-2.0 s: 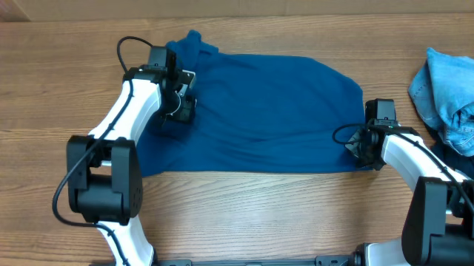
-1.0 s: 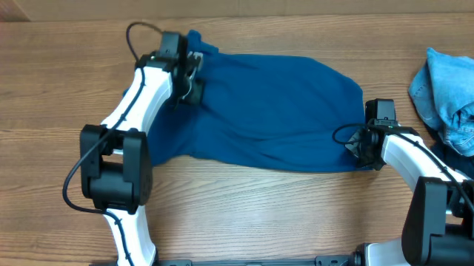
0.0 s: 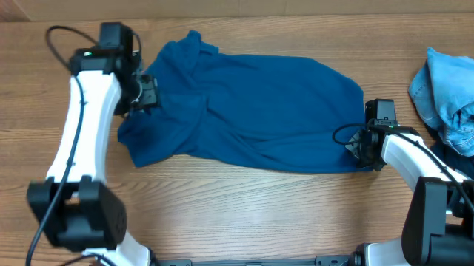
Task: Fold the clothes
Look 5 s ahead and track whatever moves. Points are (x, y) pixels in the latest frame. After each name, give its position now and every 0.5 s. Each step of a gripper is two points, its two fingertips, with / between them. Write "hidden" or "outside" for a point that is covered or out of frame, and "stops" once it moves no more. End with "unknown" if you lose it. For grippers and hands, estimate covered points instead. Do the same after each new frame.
robot's left gripper: (137, 107)/(159, 102) (138, 145)/(162, 132) (136, 145)/(159, 136) (149, 147)/(149, 147) (110, 137)/(113, 135) (108, 140)/(112, 138) (106, 113)/(117, 108) (123, 106)/(133, 102) stops
robot's right gripper: (355, 153)/(365, 159) (355, 153)/(364, 159) (355, 153)/(364, 159) (355, 153)/(364, 159) (355, 153)/(364, 159) (350, 150)/(364, 158) (341, 120)/(362, 131) (339, 119)/(359, 132) (336, 127)/(357, 138) (345, 131)/(349, 133) (354, 141)/(354, 141)

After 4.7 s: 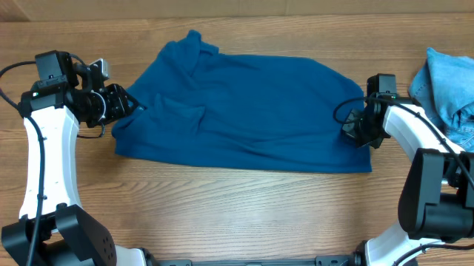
dark blue T-shirt: (238, 111) (238, 111) (241, 109) (242, 109) (244, 110) (246, 111) (251, 112) (253, 112) (247, 111) (234, 113) (221, 115)
robot's left gripper: (127, 108)/(137, 103) (126, 106)/(137, 101) (125, 104)/(137, 99) (124, 106)/(138, 99) (123, 110)/(138, 104) (122, 111)/(137, 104) (138, 112)/(154, 109) (173, 125)/(189, 127) (171, 133)/(186, 133) (130, 135)/(145, 131) (136, 137)/(152, 134)
robot's right gripper: (350, 137)/(350, 137) (355, 137)/(355, 137) (373, 118)/(373, 118) (365, 118)/(383, 131) (356, 141)/(363, 147) (367, 158)/(371, 162) (362, 148)/(375, 158) (357, 119)/(377, 132) (355, 124)/(375, 136) (355, 124)/(376, 137) (343, 126)/(364, 138)

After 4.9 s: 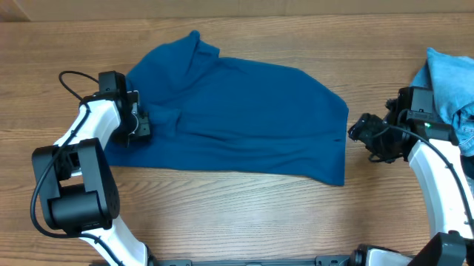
robot's left gripper: (135, 137)/(151, 134) (133, 109)/(155, 104) (139, 86)/(164, 82) (146, 90)/(169, 84) (146, 91)/(169, 84) (146, 91)/(169, 84) (146, 91)/(169, 84) (161, 96)/(190, 92) (153, 47)/(186, 44) (139, 52)/(168, 47) (140, 49)/(169, 47)
robot's right gripper: (347, 132)/(369, 145) (328, 112)/(348, 122) (328, 99)/(350, 107) (334, 95)/(353, 104) (328, 94)/(343, 101) (328, 97)/(333, 100) (329, 103)/(340, 108) (328, 100)/(345, 106) (325, 104)/(343, 111) (322, 118)/(341, 127) (321, 125)/(339, 135)

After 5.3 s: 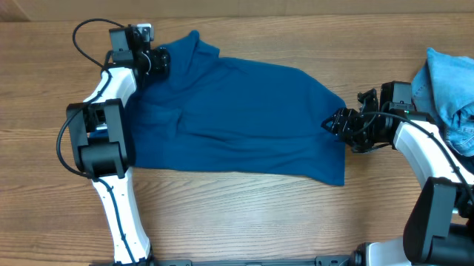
robot's left gripper: (148, 55)/(170, 55) (161, 59)/(161, 59) (145, 56)/(146, 56) (145, 91)/(147, 91) (129, 75)/(154, 72) (166, 50)/(191, 48) (170, 71)/(192, 67) (140, 71)/(164, 63) (129, 67)/(153, 56) (133, 79)/(154, 70) (137, 75)/(151, 70)
robot's right gripper: (321, 126)/(338, 137) (321, 127)/(338, 137) (321, 127)/(338, 137) (324, 119)/(342, 129) (326, 107)/(345, 116) (328, 109)/(347, 118) (328, 111)/(347, 120) stops

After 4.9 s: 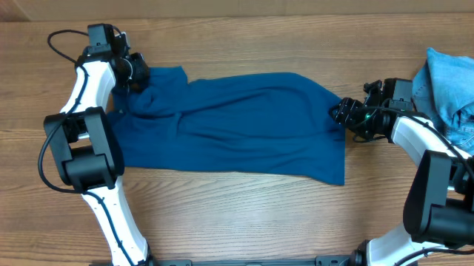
robot's left gripper: (135, 75)/(149, 69) (147, 75)/(151, 74) (137, 26)/(139, 26) (141, 15)/(143, 14) (146, 39)/(147, 39) (155, 87)/(155, 86) (148, 92)/(148, 92) (147, 92)/(147, 92) (137, 89)/(137, 89) (132, 94)/(132, 94) (129, 94)/(129, 94)
robot's right gripper: (328, 113)/(346, 122) (328, 114)/(345, 123) (328, 114)/(345, 123) (328, 111)/(347, 121) (328, 112)/(347, 122) (328, 114)/(346, 124) (336, 98)/(354, 106) (331, 96)/(344, 103) (331, 104)/(335, 106) (339, 93)/(341, 94) (332, 124)/(335, 126)

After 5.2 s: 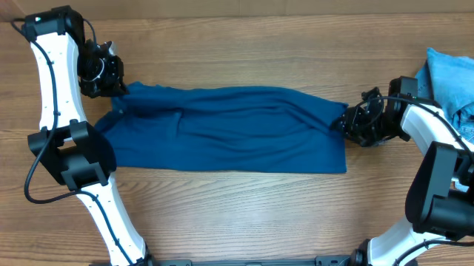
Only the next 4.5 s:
robot's left gripper: (129, 94)/(129, 94) (129, 94)/(129, 94) (129, 94)/(130, 94) (129, 94)/(129, 94) (124, 79)/(124, 79) stops
robot's right gripper: (330, 127)/(343, 135) (336, 108)/(350, 117) (328, 108)/(338, 114) (334, 102)/(335, 102) (339, 79)/(339, 79) (335, 68)/(335, 68) (341, 68)/(341, 68) (340, 91)/(340, 91) (345, 78)/(346, 78) (344, 74)/(348, 75)

